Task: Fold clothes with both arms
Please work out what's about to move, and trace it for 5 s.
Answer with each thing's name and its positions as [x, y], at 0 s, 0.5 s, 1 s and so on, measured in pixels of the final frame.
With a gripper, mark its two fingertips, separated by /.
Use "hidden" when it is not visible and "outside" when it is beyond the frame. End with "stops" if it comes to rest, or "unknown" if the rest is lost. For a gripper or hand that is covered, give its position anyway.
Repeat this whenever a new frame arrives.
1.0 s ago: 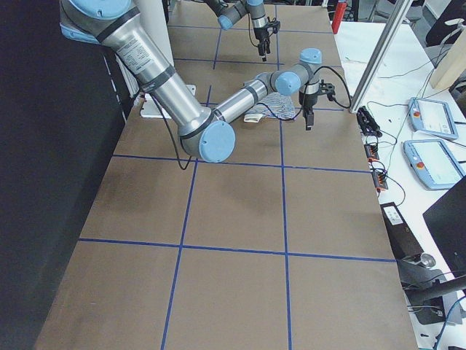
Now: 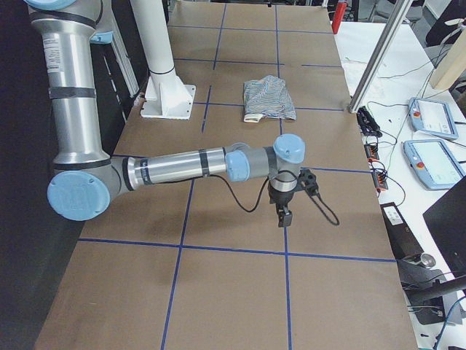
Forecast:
robot's left gripper: [275, 1]/[269, 9] outside outside/[255, 1] outside/[253, 1] outside/[253, 0] outside stops
robot's right gripper: [274, 203]/[282, 224] [237, 236]/[237, 262] [231, 234]/[231, 260] [231, 235]/[230, 261] [232, 233]/[231, 259] [234, 228]/[233, 254] [232, 231]/[231, 258] [230, 236]/[229, 263] [229, 238]/[227, 264] [230, 235]/[228, 261] [231, 233]/[230, 259]

